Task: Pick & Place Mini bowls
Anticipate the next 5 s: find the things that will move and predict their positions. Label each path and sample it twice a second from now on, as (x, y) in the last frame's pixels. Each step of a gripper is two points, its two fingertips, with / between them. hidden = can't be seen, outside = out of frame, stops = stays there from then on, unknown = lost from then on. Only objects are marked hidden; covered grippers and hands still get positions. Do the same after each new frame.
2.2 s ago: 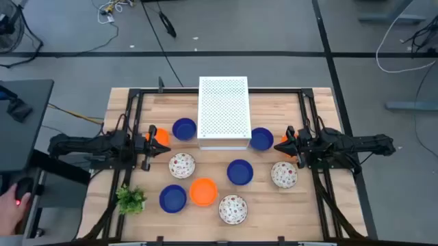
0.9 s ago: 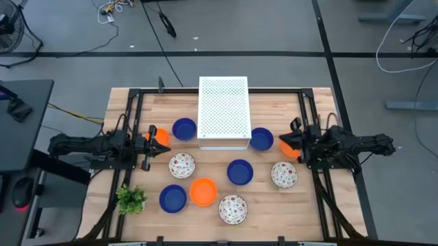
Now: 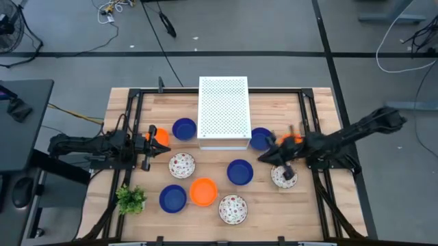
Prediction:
blue bowl: (240, 172) (240, 172) (240, 172) (240, 172) (240, 172) (225, 152) (214, 100) (213, 83) stops
robot's right gripper: (257, 161)/(257, 160) (239, 180)/(238, 175) (243, 186)/(242, 178) (245, 187)/(243, 181) (244, 184)/(243, 182) (228, 179)/(228, 178) (212, 103)/(212, 103) (208, 97)/(208, 96) (209, 96)/(209, 96) (210, 95)/(210, 93) (208, 98)/(210, 90)

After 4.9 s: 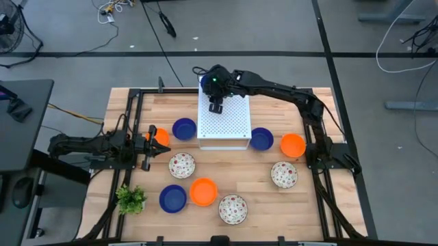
white floral bowl: (233, 209) (233, 209) (233, 209) (233, 209) (233, 209) (233, 209) (232, 209) (231, 206) (225, 169) (234, 107) (238, 88)
robot's right gripper: (209, 97)/(210, 91) (213, 149)/(213, 141) (222, 213)/(222, 205) (238, 227)/(235, 215) (236, 227)/(234, 217) (239, 225)/(237, 217) (236, 224)/(234, 218) (233, 220)/(233, 219) (223, 196)/(223, 195) (231, 114)/(231, 114) (233, 100)/(233, 100)

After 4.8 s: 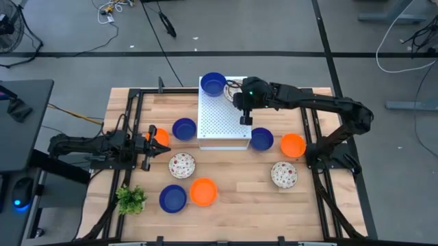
orange bowl: (203, 192) (203, 192) (203, 192) (203, 192) (203, 192) (203, 192) (203, 192) (203, 191) (207, 195) (215, 148) (221, 115)
robot's right gripper: (234, 104)/(234, 104) (236, 97)/(236, 96) (236, 96)/(236, 95) (235, 97)/(236, 93) (231, 117)/(233, 105) (216, 210)/(212, 199) (204, 216)/(202, 206) (206, 205)/(205, 198) (211, 218)/(211, 217) (214, 153)/(214, 153) (218, 125)/(218, 125)

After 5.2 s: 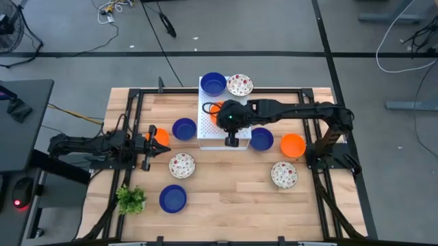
blue bowl: (261, 139) (261, 139) (261, 139) (261, 139) (261, 139) (261, 139) (261, 138) (262, 139) (264, 147) (244, 175) (229, 196)
robot's left gripper: (171, 150)/(171, 150) (171, 150)/(171, 150) (171, 149)/(171, 150) (171, 150)/(171, 150) (171, 150)/(171, 150) (171, 150)/(171, 150) (171, 150)/(171, 150) (171, 150)/(171, 150) (170, 149)/(170, 150) (166, 154)/(166, 155) (198, 177)/(195, 183)
robot's right gripper: (221, 127)/(221, 127) (220, 128)/(221, 127) (221, 131)/(222, 122) (228, 137)/(229, 126) (248, 186)/(247, 175) (269, 169)/(271, 162) (264, 158)/(265, 151) (265, 150)/(265, 144) (266, 157)/(266, 156) (247, 190)/(247, 190) (238, 210)/(238, 210)

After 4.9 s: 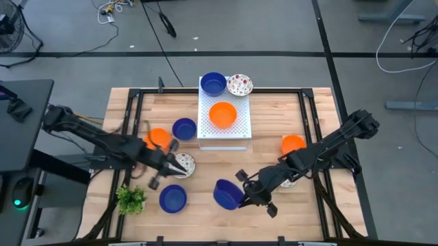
blue bowl: (229, 195) (228, 201) (226, 206) (221, 203) (216, 168) (209, 98) (211, 81) (213, 78) (213, 74) stops
robot's left gripper: (189, 172)/(187, 175) (223, 193)/(213, 207) (220, 208)/(212, 215) (207, 218)/(207, 218) (212, 187)/(212, 187) (213, 106)/(213, 106) (216, 93)/(216, 94) (217, 90)/(217, 91) (220, 86)/(220, 86) stops
robot's right gripper: (239, 207)/(239, 207) (239, 213)/(238, 213) (239, 214)/(239, 214) (238, 217)/(232, 211) (254, 224)/(246, 214) (252, 227)/(246, 219) (249, 223)/(245, 215) stops

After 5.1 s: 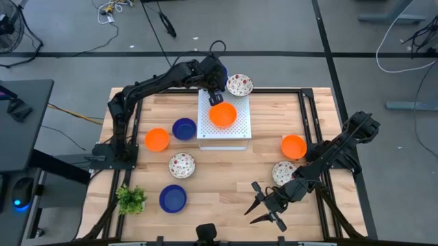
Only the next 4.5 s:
blue bowl: (213, 74) (211, 78) (209, 81) stops
robot's left gripper: (220, 86)/(220, 87) (216, 89)/(216, 89) (216, 89)/(216, 90) (215, 88)/(216, 91) (215, 82)/(217, 86) (204, 121)/(204, 124) (187, 166)/(187, 168) (160, 150)/(163, 154) (162, 142)/(167, 148) (164, 145)/(167, 149)

